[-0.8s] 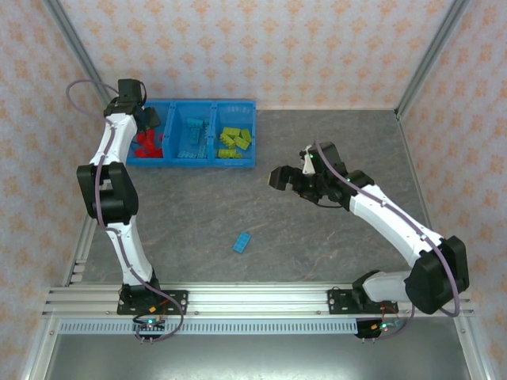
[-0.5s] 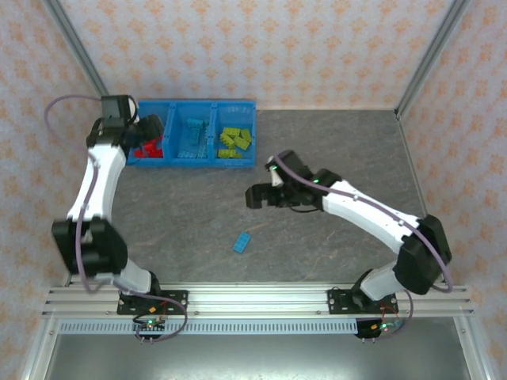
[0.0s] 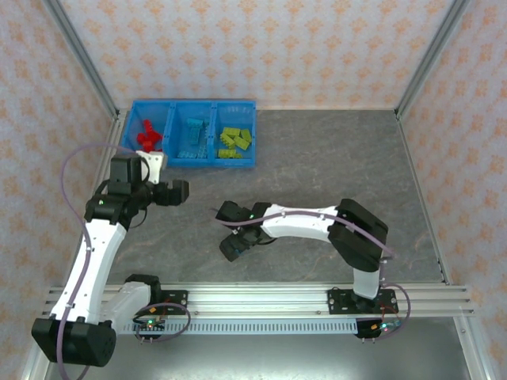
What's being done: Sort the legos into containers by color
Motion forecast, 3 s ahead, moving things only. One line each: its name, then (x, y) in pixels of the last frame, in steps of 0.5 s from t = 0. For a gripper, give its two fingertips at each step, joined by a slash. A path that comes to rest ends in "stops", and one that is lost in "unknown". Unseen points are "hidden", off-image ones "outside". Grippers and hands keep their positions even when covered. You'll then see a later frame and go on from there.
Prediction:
blue lego brick: (242, 242) (242, 231) (230, 208) (208, 176) (187, 144) stops
robot's left gripper: (156, 183)/(184, 186) (162, 196)/(190, 201) (152, 192)/(181, 195) (156, 190)/(185, 196) (156, 191)/(185, 195) (133, 190)/(163, 181) (142, 189)/(170, 184)
robot's right gripper: (231, 251)/(253, 233) (238, 246)/(248, 235) (210, 158)/(224, 151) (192, 138)/(206, 128) (193, 132)/(215, 115) (298, 153)/(330, 151) (355, 173)/(382, 184)

